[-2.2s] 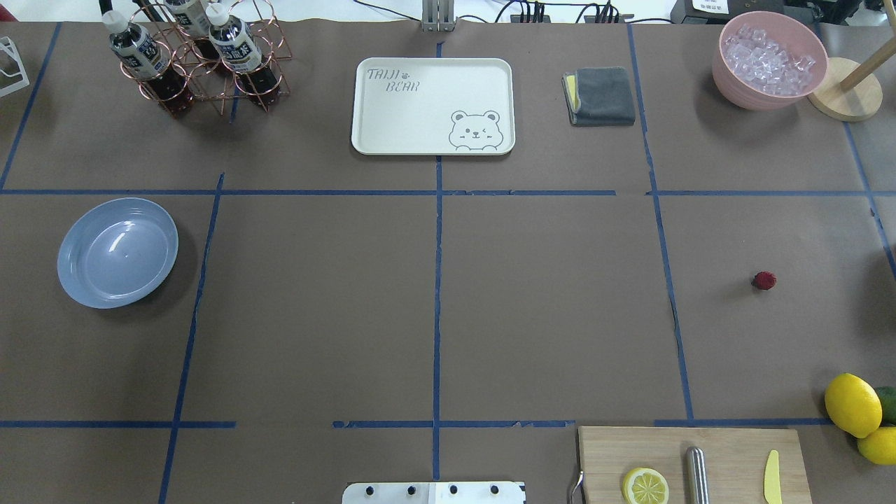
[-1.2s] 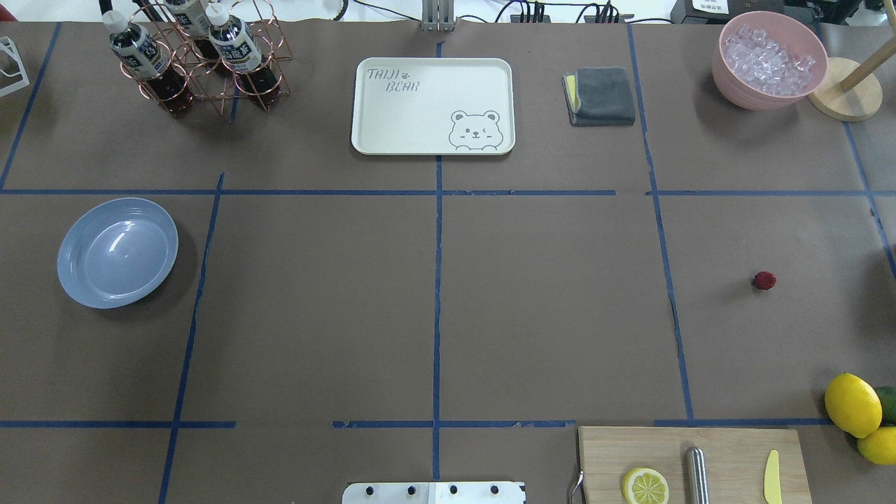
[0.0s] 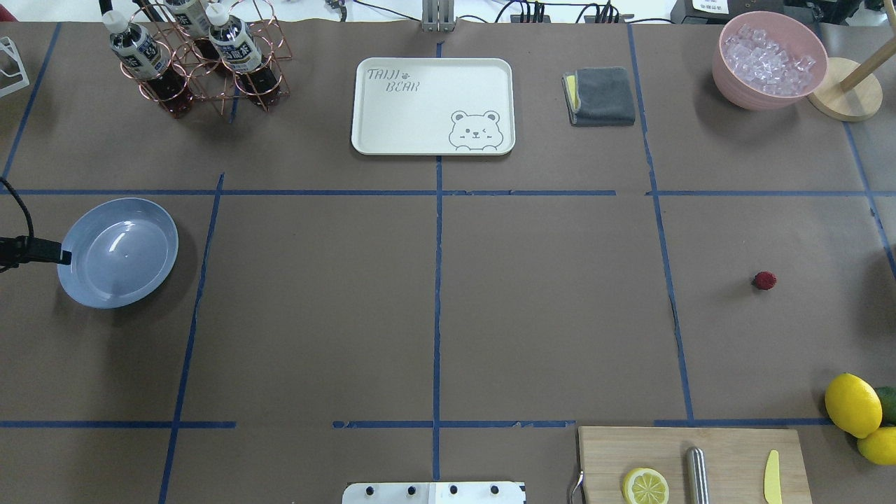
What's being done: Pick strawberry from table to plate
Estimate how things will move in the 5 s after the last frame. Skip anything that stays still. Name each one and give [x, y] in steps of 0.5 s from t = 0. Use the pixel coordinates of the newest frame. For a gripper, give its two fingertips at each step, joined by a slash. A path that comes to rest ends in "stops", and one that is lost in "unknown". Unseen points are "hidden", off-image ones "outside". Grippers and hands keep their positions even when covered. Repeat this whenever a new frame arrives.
light blue plate: [118, 252] [118, 252] [118, 252] [119, 250] [137, 222] [155, 195] [192, 173] [328, 199] [427, 257] [434, 274] [435, 273]
robot's left gripper: [18, 259]/[66, 258] [35, 254]/[81, 253] [48, 251]/[84, 250] [56, 251]/[82, 250] [67, 253]/[71, 253] [46, 230]/[49, 230] [125, 173]/[128, 173] [297, 223]/[300, 222] [369, 275]/[371, 274] [374, 286]/[379, 283] [350, 274]/[386, 257]
robot's right gripper: outside outside outside outside outside outside outside outside outside outside [766, 192]/[821, 196]

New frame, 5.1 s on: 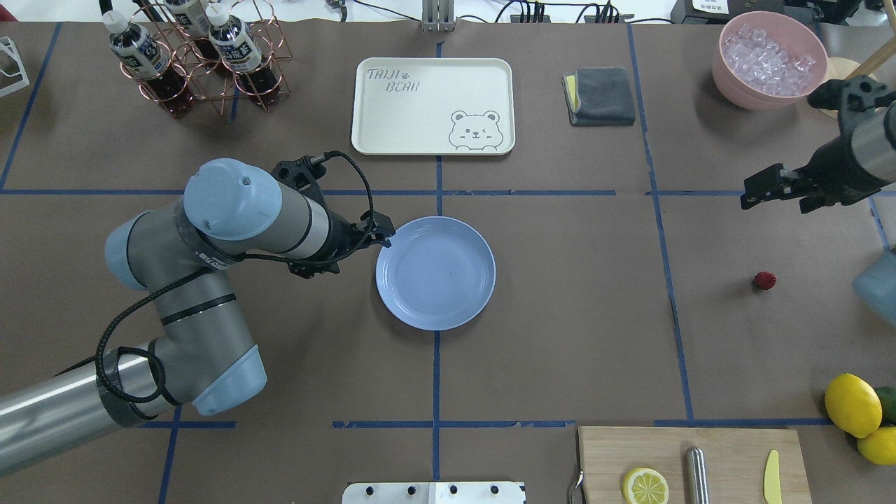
small red strawberry: [763, 280] [763, 280] [763, 280] [763, 280] [761, 279] [753, 274] [709, 248] [635, 228] [551, 243] [471, 268] [446, 275]
robot's left gripper: [340, 264]/[383, 244] [304, 227]/[355, 207] [294, 224]/[345, 204] [275, 214]/[328, 196] [271, 209]/[323, 191] [262, 202]/[315, 184] [197, 166]/[256, 157] [102, 131]/[166, 136] outside/[59, 123] outside/[2, 114] outside
robot's right gripper: [744, 206]/[799, 209] [749, 252]/[802, 252] [744, 268]/[794, 266] [739, 275]/[784, 273] [746, 279]/[778, 278] [747, 276]/[764, 275] [704, 250]/[720, 250] [626, 218]/[644, 220] [534, 241]/[553, 242] [458, 266]/[477, 266] [431, 274]/[449, 273]

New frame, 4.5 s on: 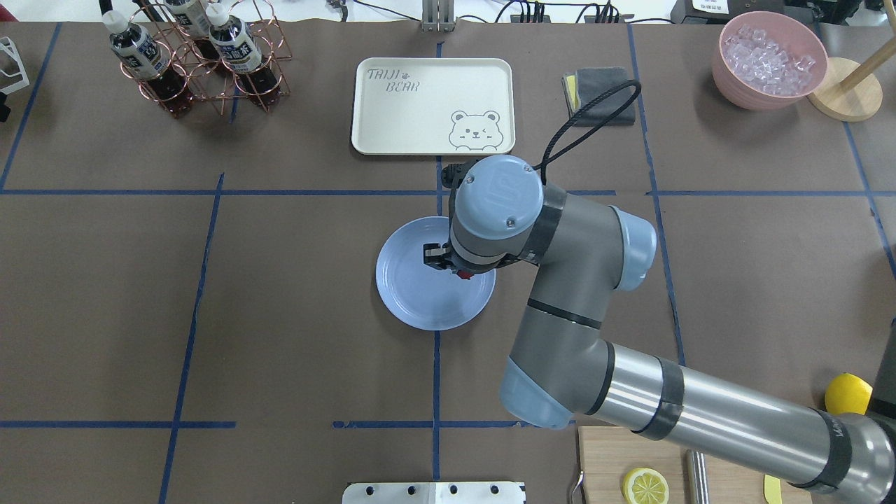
small red strawberry: [465, 270] [444, 275] [429, 273] stops
robot's left gripper: outside/[1, 114] outside outside outside outside outside outside outside outside outside outside
robot's right gripper: [455, 268]/[474, 267] [429, 274]/[447, 273] [420, 272]/[438, 271] [400, 260]/[450, 258] [462, 210]/[522, 207] [647, 175]/[710, 160] [851, 174]/outside outside outside outside outside

